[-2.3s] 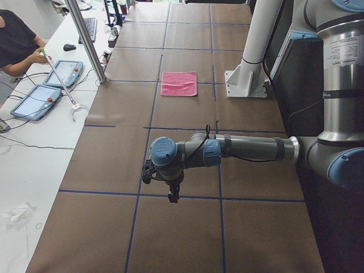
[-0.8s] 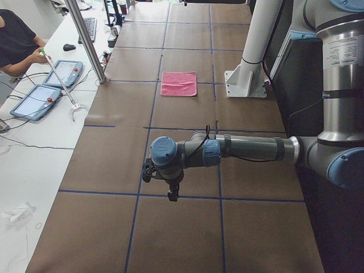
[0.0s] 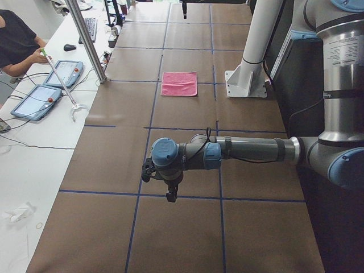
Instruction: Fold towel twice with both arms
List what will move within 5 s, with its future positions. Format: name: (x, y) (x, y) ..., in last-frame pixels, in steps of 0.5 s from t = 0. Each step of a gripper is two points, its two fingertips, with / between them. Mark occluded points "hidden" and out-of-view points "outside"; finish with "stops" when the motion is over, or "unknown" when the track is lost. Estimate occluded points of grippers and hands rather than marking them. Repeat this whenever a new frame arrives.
robot's left gripper: (175, 197)/(179, 177) (173, 195)/(178, 175) (172, 194)/(177, 174) (172, 193)/(175, 173) (172, 193)/(175, 173) (172, 193)/(175, 173) (172, 193)/(175, 173) (172, 193)/(175, 173) (172, 191)/(175, 171) (169, 167)/(169, 148) (173, 134)/(170, 119)
robot's right gripper: (184, 22)/(184, 18) (188, 46)/(190, 41) (196, 66)/(199, 60) (195, 71)/(199, 65) (194, 74)/(199, 68) (194, 75)/(198, 69) (193, 75)/(197, 70) (193, 75)/(197, 71) (195, 73)/(195, 73) (194, 71)/(194, 71) (194, 70)/(194, 70)

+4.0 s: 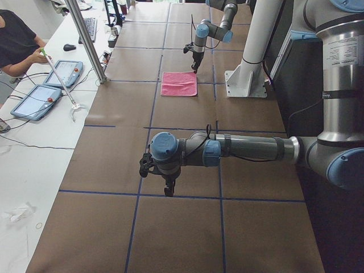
robot's left gripper: (172, 191)/(175, 171) (169, 167)/(169, 148) (173, 134)/(170, 119) (185, 111)/(180, 99) (196, 97)/(190, 88) (200, 95)/(194, 87) (200, 95)/(194, 87) (200, 96)/(194, 89) (200, 95)/(196, 90) stops

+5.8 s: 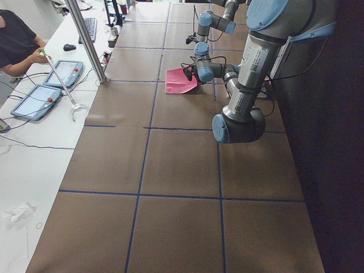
robot's left gripper: (199, 85)/(199, 84) (196, 82)/(196, 81) (186, 81)/(186, 81) (177, 83)/(177, 83) (175, 85)/(175, 85) (172, 86)/(172, 85) (173, 87)/(169, 81) (179, 88)/(173, 80) (187, 92)/(180, 85) stops
robot's right gripper: (198, 65)/(198, 65) (199, 63)/(199, 63) (186, 62)/(186, 62) (177, 63)/(177, 63) (175, 64)/(175, 64) (173, 65)/(173, 65) (173, 66)/(176, 63) (171, 59)/(178, 54) (170, 52)/(177, 48) stops

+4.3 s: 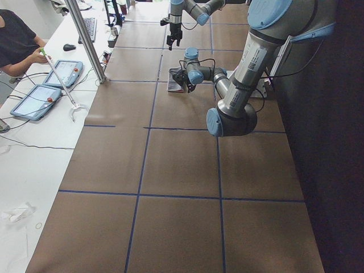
pink and grey towel: (176, 80) (176, 80) (176, 80) (176, 80) (176, 80) (176, 79) (176, 76) (177, 73) (177, 71) stops
robot's left gripper: (189, 93)/(182, 86) (188, 92)/(182, 86) (186, 93)/(181, 87) (185, 94)/(180, 89) (183, 92)/(182, 91) (179, 89)/(179, 89) (176, 78)/(176, 77) (179, 66)/(179, 66) (179, 61)/(179, 61) (176, 60)/(175, 57) (177, 61)/(175, 49)
robot's right gripper: (170, 50)/(177, 46) (171, 49)/(178, 46) (172, 50)/(178, 46) (172, 51)/(179, 47) (172, 51)/(179, 47) (172, 50)/(179, 46) (170, 42)/(177, 38) (169, 36)/(176, 33) (170, 36)/(176, 32) (172, 33)/(178, 30) (172, 32)/(178, 29)

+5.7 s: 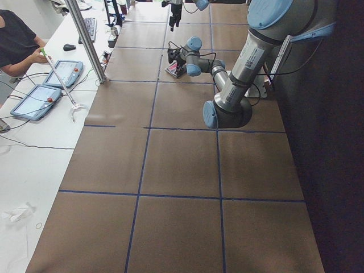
robot's left gripper: (173, 80)/(173, 68) (160, 108)/(163, 95) (154, 137)/(159, 123) (157, 169)/(164, 154) (165, 188)/(173, 170) (172, 199)/(177, 178) (166, 193)/(171, 172) (165, 195)/(171, 174) (166, 193)/(172, 173) (169, 196)/(173, 176) (172, 197)/(176, 176)
robot's right gripper: (172, 29)/(176, 25) (172, 20)/(174, 16) (175, 12)/(175, 8) (179, 8)/(179, 4) (183, 4)/outside (188, 3)/outside stops

